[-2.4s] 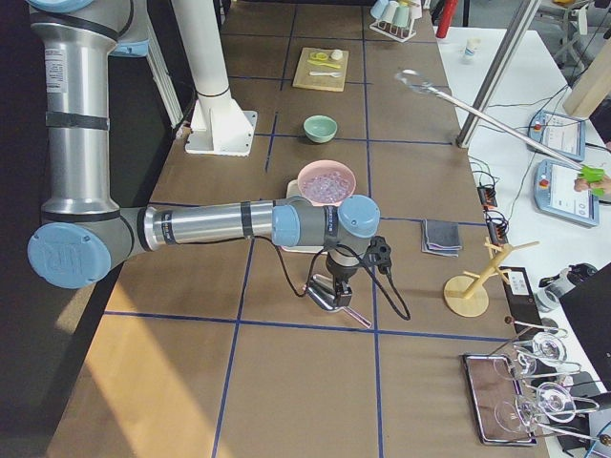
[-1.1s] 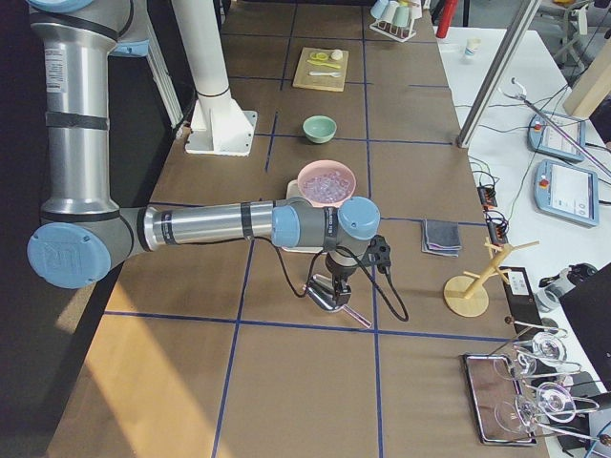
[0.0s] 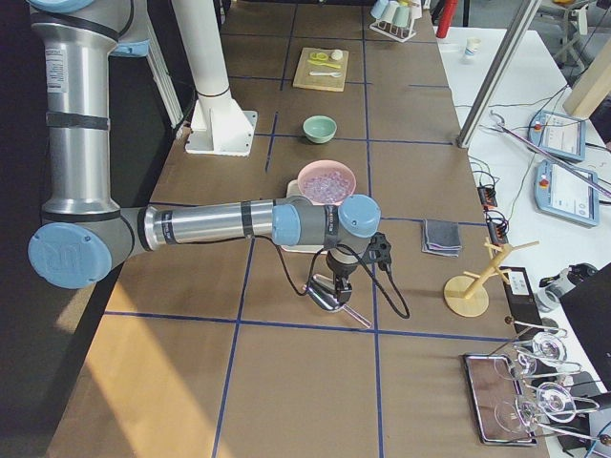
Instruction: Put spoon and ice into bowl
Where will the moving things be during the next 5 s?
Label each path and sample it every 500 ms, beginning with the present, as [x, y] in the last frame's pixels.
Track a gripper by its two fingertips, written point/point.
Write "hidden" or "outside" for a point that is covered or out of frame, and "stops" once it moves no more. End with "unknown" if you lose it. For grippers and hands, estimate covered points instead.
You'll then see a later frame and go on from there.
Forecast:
white spoon: [326, 74] [326, 74] [326, 74] [326, 74] [326, 74] [326, 74] [326, 74] [326, 74] [325, 88] [324, 102] [322, 112]
robot's left gripper: [319, 6]/[317, 11] [321, 42]/[316, 50] [324, 60]/[319, 71] [325, 67]/[321, 78] [324, 69]/[321, 80] [324, 71]/[321, 81] [322, 75]/[321, 79] [321, 76]/[321, 78] [323, 81]/[323, 82] [321, 101]/[320, 102] [319, 116]/[318, 118]
robot's right gripper: [331, 265]/[337, 295] [334, 260]/[341, 290] [333, 258]/[340, 288] [333, 258]/[340, 287] [333, 257]/[341, 287] [333, 257]/[341, 287] [333, 257]/[341, 287] [333, 257]/[341, 287] [333, 257]/[341, 287] stops

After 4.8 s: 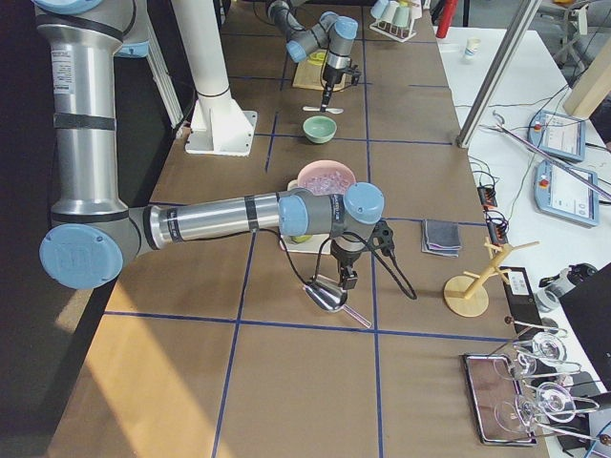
white spoon: [324, 110] [320, 114] [316, 117] [314, 120] [312, 123] [310, 125] hidden [310, 125] [310, 125] [310, 125] hidden
robot's left gripper: [321, 112]/[320, 114] [316, 118]/[316, 119] [315, 116]/[314, 121] [318, 113]/[317, 120] [330, 96]/[331, 103] [333, 89]/[335, 97] stops
robot's right gripper: [334, 254]/[342, 284] [335, 251]/[343, 280] [334, 249]/[343, 278] [335, 239]/[344, 267] [341, 196]/[344, 222] [335, 169]/[329, 189] [328, 167]/[322, 185] [327, 172]/[321, 188] [326, 176]/[320, 191] [324, 180]/[321, 190] [324, 180]/[322, 186]

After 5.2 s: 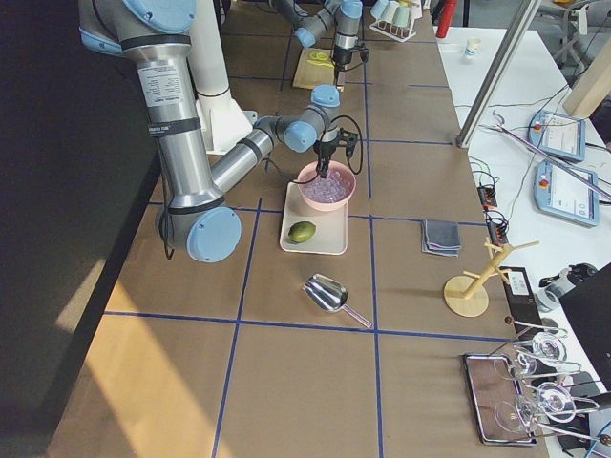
clear ice cube: [322, 177] [319, 148] [317, 128] hidden hidden hidden hidden [321, 133] stops
robot's left gripper: [333, 88]/[335, 96] [333, 87]/[335, 96] [331, 84]/[332, 92] [330, 83]/[332, 91] [331, 81]/[332, 89] [328, 60]/[327, 67] [331, 30]/[328, 38] [338, 4]/[333, 12] outside/[335, 3] stops
robot's right gripper: [325, 171]/[323, 176] [320, 136]/[318, 141] [321, 123]/[319, 128] [322, 122]/[319, 129] [327, 114]/[321, 131] [346, 135]/[339, 157] [352, 191]/[352, 217] [351, 247]/[359, 278] [340, 282]/[350, 314] stops

